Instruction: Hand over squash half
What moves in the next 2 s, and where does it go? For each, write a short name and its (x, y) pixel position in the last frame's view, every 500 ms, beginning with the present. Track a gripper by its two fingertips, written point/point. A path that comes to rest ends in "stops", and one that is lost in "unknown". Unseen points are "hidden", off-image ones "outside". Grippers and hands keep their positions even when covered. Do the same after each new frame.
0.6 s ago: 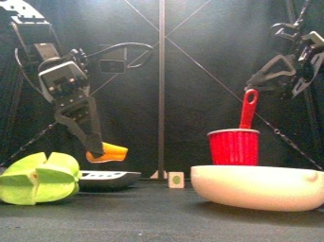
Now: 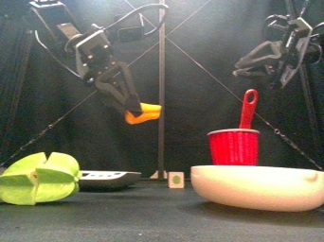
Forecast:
yellow-orange squash half: (143, 113) (158, 101) (163, 94) (168, 88) (171, 84)
robot's left gripper: (140, 114)/(143, 108) (154, 97)/(158, 98) (165, 79)/(170, 80) (165, 79)/(170, 81) (165, 85)/(170, 88)
robot's right gripper: (241, 56)/(237, 72) (211, 57)/(212, 76) (190, 58)/(192, 84) (178, 59)/(181, 85) (178, 65)/(180, 83)

